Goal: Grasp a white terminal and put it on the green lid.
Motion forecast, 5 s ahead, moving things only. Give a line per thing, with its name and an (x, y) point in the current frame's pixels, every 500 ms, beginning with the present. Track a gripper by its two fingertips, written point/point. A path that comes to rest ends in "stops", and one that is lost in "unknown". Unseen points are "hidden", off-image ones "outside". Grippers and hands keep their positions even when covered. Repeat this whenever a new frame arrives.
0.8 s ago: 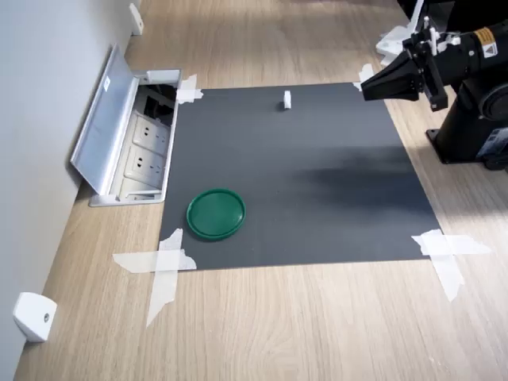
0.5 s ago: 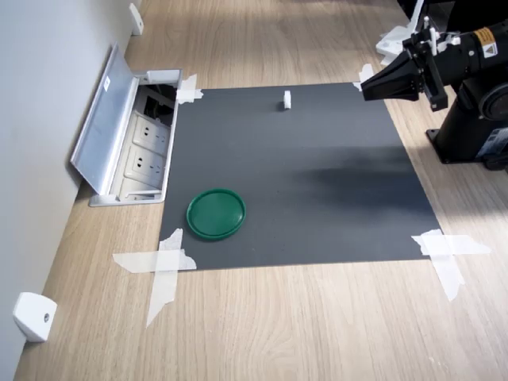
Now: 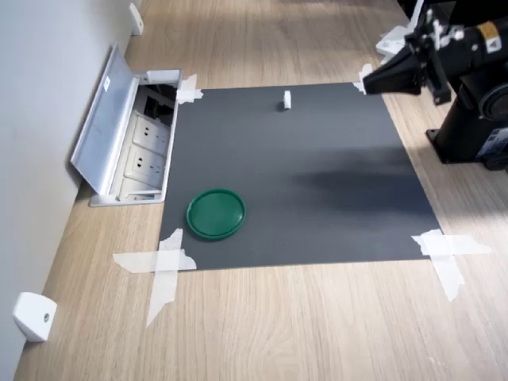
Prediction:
black robot gripper: (367, 91)/(364, 80) (358, 33)/(354, 20) (342, 44)/(335, 28) (327, 55)/(316, 36) (320, 49)/(308, 30) (306, 53)/(296, 36) (296, 72)/(287, 54) (295, 90)/(287, 72) (292, 102)/(285, 85) (290, 110)/(284, 93) (293, 112)/(283, 97)

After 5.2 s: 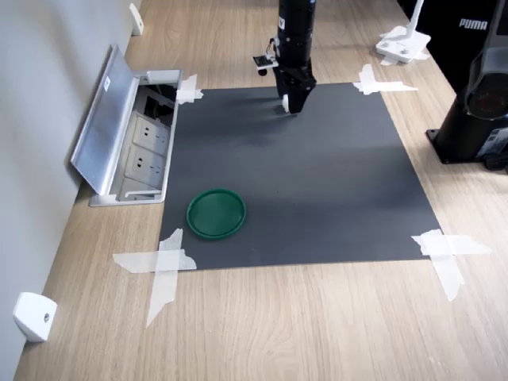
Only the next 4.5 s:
white terminal block: (287, 103) (286, 103) (289, 102) (245, 110) (219, 170) (216, 186) (214, 202) stops
black robot gripper: (294, 113)/(283, 98) (293, 112)/(283, 100) (296, 112)/(286, 102) (254, 121)/(240, 111) (230, 179)/(212, 168) (227, 191)/(203, 177) (224, 202)/(194, 185) (261, 91)/(248, 78) (308, 29)/(301, 17) (371, 54)/(367, 41)

